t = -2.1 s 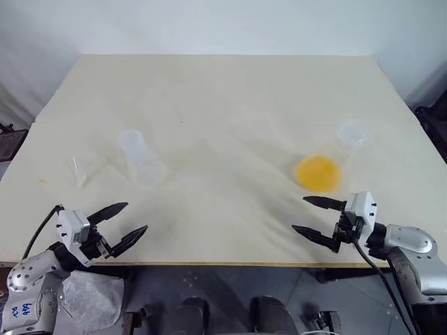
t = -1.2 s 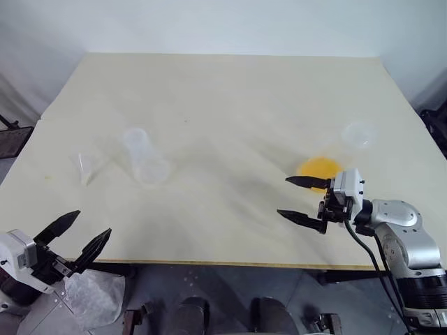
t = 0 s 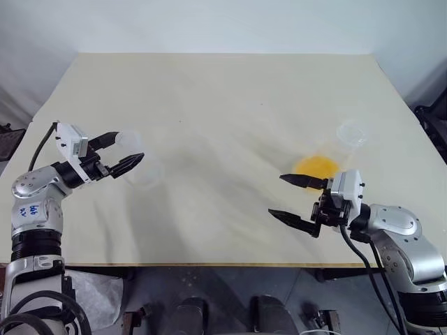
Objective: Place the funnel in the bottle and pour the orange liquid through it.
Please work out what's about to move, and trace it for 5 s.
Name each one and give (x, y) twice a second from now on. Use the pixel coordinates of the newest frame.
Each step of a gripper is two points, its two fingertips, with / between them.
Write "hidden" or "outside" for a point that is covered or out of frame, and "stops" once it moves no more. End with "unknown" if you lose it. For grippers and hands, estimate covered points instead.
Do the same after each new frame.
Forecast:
frosted plastic conical bottle: (142, 159) (145, 158) (189, 159) (242, 176) (254, 189) (252, 188) stops
left gripper: (121, 133)/(145, 154) (139, 132)/(152, 147) (190, 131)/(199, 150) (249, 149)/(255, 171) (259, 162)/(263, 186) (239, 156)/(244, 184) (219, 150)/(225, 182) (140, 148)/(160, 172) (47, 168)/(85, 178) (20, 174)/(57, 170) (72, 170)/(78, 168)
right gripper: (279, 177)/(268, 209) (280, 176)/(268, 208) (288, 179)/(277, 212) (302, 187)/(291, 220) (307, 188)/(295, 221) (307, 183)/(295, 216) (306, 177)/(295, 211) (301, 174)/(293, 209) (292, 167)/(286, 204) (289, 160)/(284, 198) (288, 165)/(284, 203)

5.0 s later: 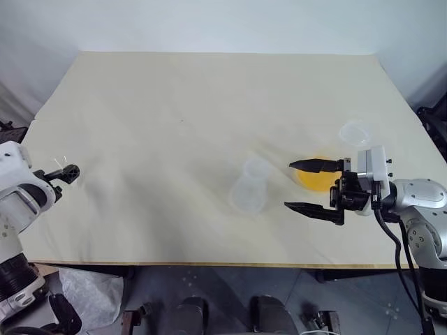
clear plastic funnel: (66, 169) (66, 169) (65, 169) (64, 168) (76, 162) (140, 135) (204, 107) (257, 109) (275, 140) (277, 143) (277, 149)
left gripper: (72, 170)/(78, 168) (77, 169)/(84, 173) (78, 168)/(86, 174) (78, 171)/(85, 176) (94, 169)/(100, 171) (153, 147)/(158, 151) (211, 125)/(216, 132) (257, 128)/(261, 135) (269, 152)/(272, 159) (269, 154)/(271, 161) (270, 155)/(271, 166)
right gripper: (288, 165)/(284, 203) (288, 166)/(283, 204) (289, 166)/(283, 204) (289, 167)/(282, 204) (290, 168)/(283, 205) (295, 172)/(285, 208) (300, 176)/(287, 211) (305, 181)/(289, 214) (309, 184)/(289, 217) stops

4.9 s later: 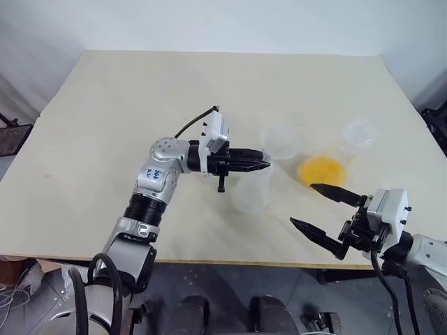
clear plastic funnel: (277, 146) (278, 163) (268, 160) (261, 159) (259, 160) stops
large clear conical flask: (333, 157) (333, 157) (333, 157) (333, 157) (333, 157) (333, 157) (333, 157) (333, 157) (333, 157) (334, 155) (328, 149)
left gripper: (270, 156)/(271, 164) (270, 148)/(271, 174) (267, 139)/(268, 170) (259, 134)/(260, 169) (236, 139)/(238, 175) (213, 145)/(217, 181) (199, 147)/(203, 184) (195, 147)/(201, 184) (194, 145)/(201, 183) (194, 144)/(201, 182) (196, 144)/(204, 181)
right gripper: (309, 185)/(290, 218) (311, 183)/(291, 216) (311, 182)/(291, 214) (317, 180)/(296, 211) (345, 177)/(318, 203) (374, 174)/(340, 195) (385, 157)/(348, 174) (365, 138)/(332, 150) (357, 126)/(323, 136) (353, 125)/(324, 132) (341, 117)/(316, 124)

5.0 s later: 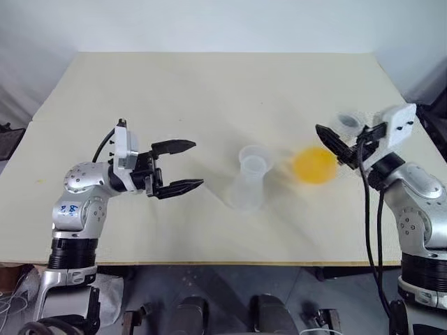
large clear conical flask: (328, 149) (316, 133) (307, 122) (301, 104) (301, 105) (300, 106) (301, 103) (301, 94) (301, 92) stops
left gripper: (196, 144)/(204, 181) (213, 146)/(219, 182) (217, 149)/(221, 186) (216, 148)/(218, 185) (216, 147)/(218, 184) (216, 147)/(218, 184) (216, 146)/(218, 183) (216, 145)/(217, 182) (217, 146)/(218, 182) stops
right gripper: (341, 117)/(316, 124) (312, 100)/(291, 124) (280, 104)/(271, 137) (263, 98)/(265, 130) (262, 105)/(265, 134) (260, 112)/(265, 139) (259, 111)/(265, 138) (258, 107)/(265, 133) stops

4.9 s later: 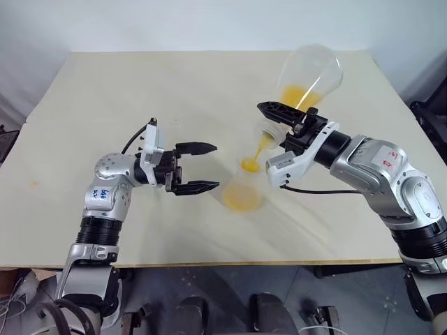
large clear conical flask: (302, 89) (300, 89) (300, 90) (301, 89) (300, 85) (298, 86) (296, 85) (294, 84) (294, 83) (296, 81) (296, 79)
right gripper: (257, 105)/(265, 133) (256, 107)/(264, 134) (256, 107)/(264, 134) (256, 105)/(264, 133) (255, 103)/(264, 131) (253, 104)/(262, 132) stops

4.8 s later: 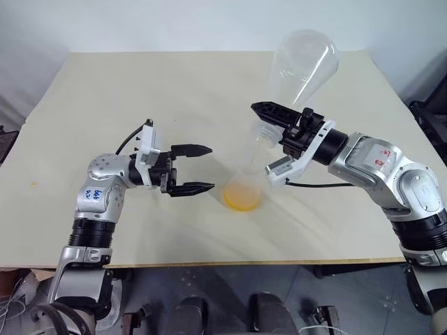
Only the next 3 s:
large clear conical flask: (297, 80) (296, 79) (303, 84) (326, 106) (341, 138) (339, 150) (337, 155)
left gripper: (212, 150)/(215, 185) (212, 150)/(215, 185) (213, 149)/(216, 184) (214, 149)/(217, 184) (214, 148)/(216, 183) (211, 148)/(214, 182) (201, 140)/(206, 172)
right gripper: (251, 106)/(263, 132) (249, 106)/(262, 131) (263, 93)/(268, 124) (312, 82)/(297, 109) (357, 106)/(332, 111) (360, 121)/(330, 126) (369, 136)/(333, 145)

